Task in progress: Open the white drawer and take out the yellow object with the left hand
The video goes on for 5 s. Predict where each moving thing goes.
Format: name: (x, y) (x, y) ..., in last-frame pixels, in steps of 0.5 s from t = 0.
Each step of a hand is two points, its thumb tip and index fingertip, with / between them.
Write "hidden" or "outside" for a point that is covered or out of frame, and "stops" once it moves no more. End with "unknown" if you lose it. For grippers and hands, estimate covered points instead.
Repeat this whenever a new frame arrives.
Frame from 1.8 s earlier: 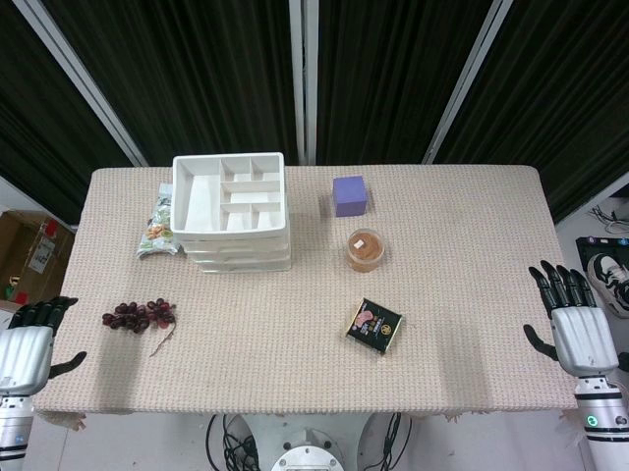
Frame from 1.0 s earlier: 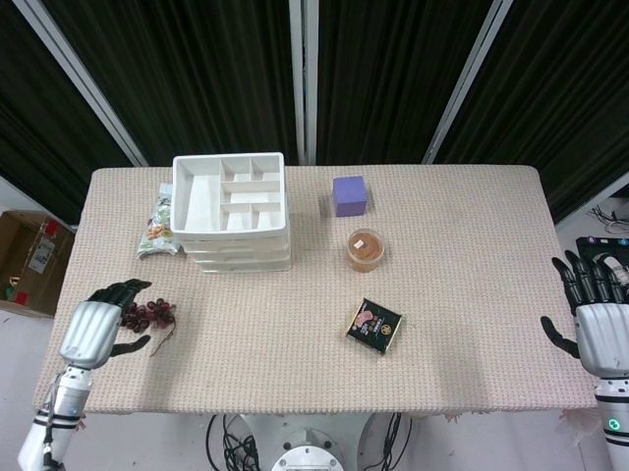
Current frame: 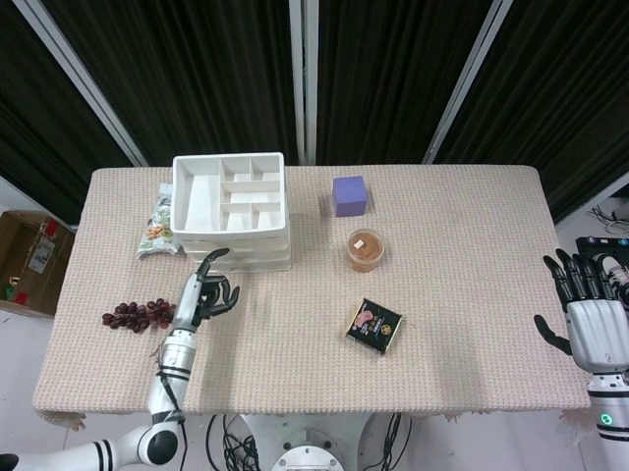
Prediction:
translucent white drawer: (234, 216) (234, 216) (235, 216) (236, 215) (236, 224) (236, 231) (236, 232) (236, 232) (236, 232) (238, 247) (238, 262)
small yellow toy duck: hidden hidden hidden hidden hidden (238, 247) (238, 247) (238, 247) (238, 247) (239, 266) (240, 280)
left robot hand: (238, 287)/(229, 250) (248, 281)/(240, 246) (257, 275)/(251, 244) (256, 271)/(254, 246) (252, 281)/(252, 255) (246, 295)/(244, 264) (223, 303)/(223, 269) (207, 296)/(213, 263) (211, 287)/(219, 256) (213, 307)/(223, 282) (210, 320)/(223, 294)
right robot hand: (537, 316)/(545, 257) (539, 319)/(549, 259) (542, 321)/(552, 261) (542, 322)/(551, 263) (540, 323)/(549, 264) (540, 323)/(549, 264) (543, 321)/(553, 261) (549, 320)/(561, 260) (552, 322)/(566, 262) (549, 321)/(561, 261) (552, 322)/(567, 262)

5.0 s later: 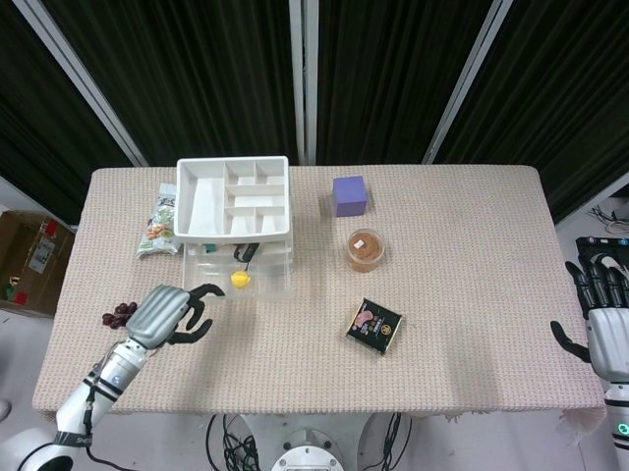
small yellow toy duck: (240, 280) (236, 280) (236, 280) (236, 280) (235, 281) (235, 284) (236, 286) (261, 300) hidden hidden (351, 288)
left robot hand: (210, 320)/(223, 294) (195, 301)/(209, 271) (222, 281)/(240, 254) (237, 281)/(255, 262) (237, 284)/(255, 268) (236, 286)/(253, 273) (236, 286)/(252, 271) (257, 302)/(275, 286) (290, 316)/(305, 305) (306, 323)/(325, 309) (229, 305)/(242, 270)
right robot hand: (552, 322)/(567, 262) (559, 324)/(574, 264) (559, 330)/(574, 269) (555, 331)/(568, 271) (551, 331)/(565, 270) (550, 330)/(565, 270) (552, 331)/(567, 271) (549, 329)/(563, 269) (554, 332)/(568, 273) stops

